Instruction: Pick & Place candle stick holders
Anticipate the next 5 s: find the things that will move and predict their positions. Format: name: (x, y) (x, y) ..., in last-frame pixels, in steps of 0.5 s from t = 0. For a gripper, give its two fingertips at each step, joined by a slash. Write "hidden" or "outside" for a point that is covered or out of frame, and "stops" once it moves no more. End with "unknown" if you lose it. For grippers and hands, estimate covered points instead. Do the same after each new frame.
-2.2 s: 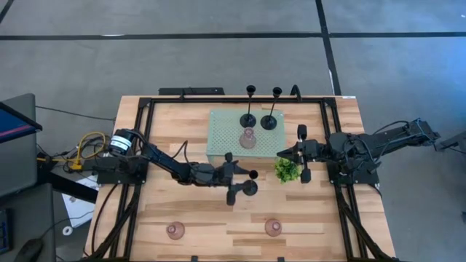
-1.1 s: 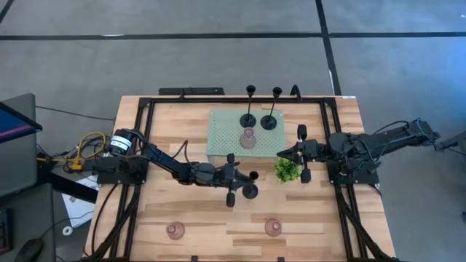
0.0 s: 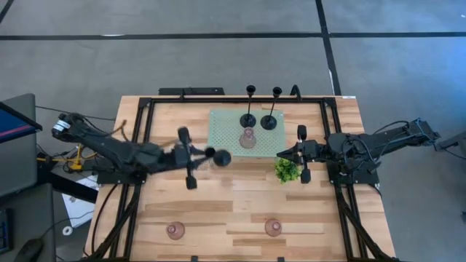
black candlestick holder: (218, 156) (224, 124) (226, 111) stops
robot's left gripper: (216, 152)/(216, 153) (221, 111)/(221, 111) (224, 95)/(224, 96) (224, 96)/(224, 96) (226, 98)/(226, 98) (226, 98)/(228, 101) (224, 95)/(228, 102) (223, 94)/(228, 103) (206, 99)/(210, 107) (194, 150)/(194, 151) (181, 195)/(181, 196)

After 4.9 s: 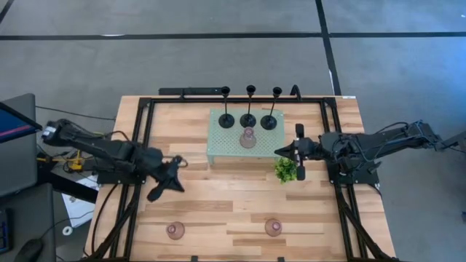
pink glass candle holder: (175, 231) (175, 231) (173, 236) (172, 240) (171, 242) (171, 242) (171, 242) (171, 242) (172, 241) (187, 230) (204, 214)
robot's left gripper: (183, 190)/(183, 191) (170, 215)/(170, 215) (173, 224)/(173, 224) (172, 236)/(172, 236) (172, 236)/(172, 236) (176, 234)/(176, 234) (160, 250)/(160, 250) (153, 255)/(153, 255) (164, 257)/(164, 257) (184, 239)/(184, 239) (202, 219)/(202, 219)
robot's right gripper: (274, 152)/(274, 152) (269, 154)/(269, 154) (269, 154)/(269, 154) (268, 150)/(268, 150) (268, 148)/(268, 148) (267, 143)/(267, 143) (269, 139)/(269, 139) stops

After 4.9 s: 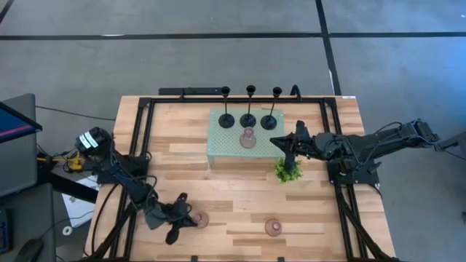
pink glass candle holder: (199, 219) (215, 199) (221, 188) (224, 184) stops
robot's left gripper: (197, 226)/(197, 226) (212, 202)/(212, 202) (220, 187)/(220, 187) (216, 196)/(216, 196) (213, 187)/(213, 187) (214, 180)/(214, 181) (216, 179)/(216, 186) (220, 176)/(220, 186) stops
robot's right gripper: (270, 140)/(270, 140) (270, 140)/(270, 140) (270, 141)/(270, 141) (272, 146)/(272, 146) (273, 155)/(273, 155) (273, 159)/(273, 159) (272, 153)/(272, 153) stops

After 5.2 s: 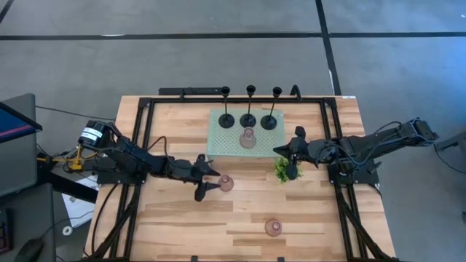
pink glass candle holder: (226, 183) (226, 183) (226, 183) (222, 183) (217, 183) (219, 179) (222, 175) (229, 154) (230, 144) stops
robot's left gripper: (220, 175)/(220, 186) (222, 174)/(223, 185) (227, 174)/(227, 185) (227, 177)/(228, 183) (219, 178)/(220, 182) (212, 177)/(212, 183) (222, 169)/(222, 175) (228, 145)/(230, 150) (230, 136)/(232, 141) stops

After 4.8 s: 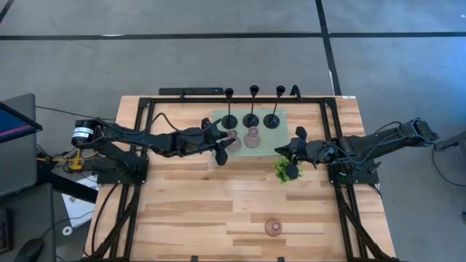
robot's left gripper: (232, 134)/(234, 139) (231, 133)/(234, 140) (229, 131)/(232, 137) (231, 135)/(233, 141) (231, 135)/(233, 142) (230, 134)/(234, 142) (229, 131)/(233, 142) (217, 125)/(221, 136) (212, 131)/(214, 136) (210, 137)/(210, 137) (208, 137)/(208, 137)
robot's right gripper: (275, 150)/(275, 150) (275, 150)/(275, 150) (275, 150)/(275, 150) (275, 150)/(275, 150) (275, 150)/(275, 150) (275, 150)/(275, 150) (275, 150)/(275, 150) (276, 150)/(276, 150) (287, 136)/(287, 136) (291, 137)/(291, 137) (277, 142)/(277, 142)

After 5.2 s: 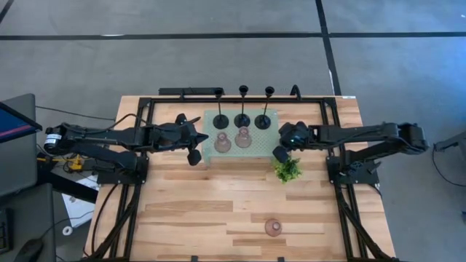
robot's left gripper: (207, 136)/(207, 136) (208, 142)/(208, 143) (217, 163)/(217, 163) (230, 153)/(230, 153) (230, 142)/(230, 143) (229, 138)/(229, 139) (228, 135)/(228, 135) (233, 156)/(233, 156) (225, 194)/(225, 194) (219, 208)/(219, 208) (219, 207)/(219, 207)
robot's right gripper: (277, 142)/(277, 142) (281, 132)/(281, 132) (272, 144)/(272, 144) (272, 140)/(272, 140) (273, 141)/(273, 141) (273, 141)/(273, 141) (273, 141)/(273, 141) (273, 141)/(273, 141) (273, 157)/(273, 157) (288, 205)/(288, 205) (278, 217)/(278, 217)

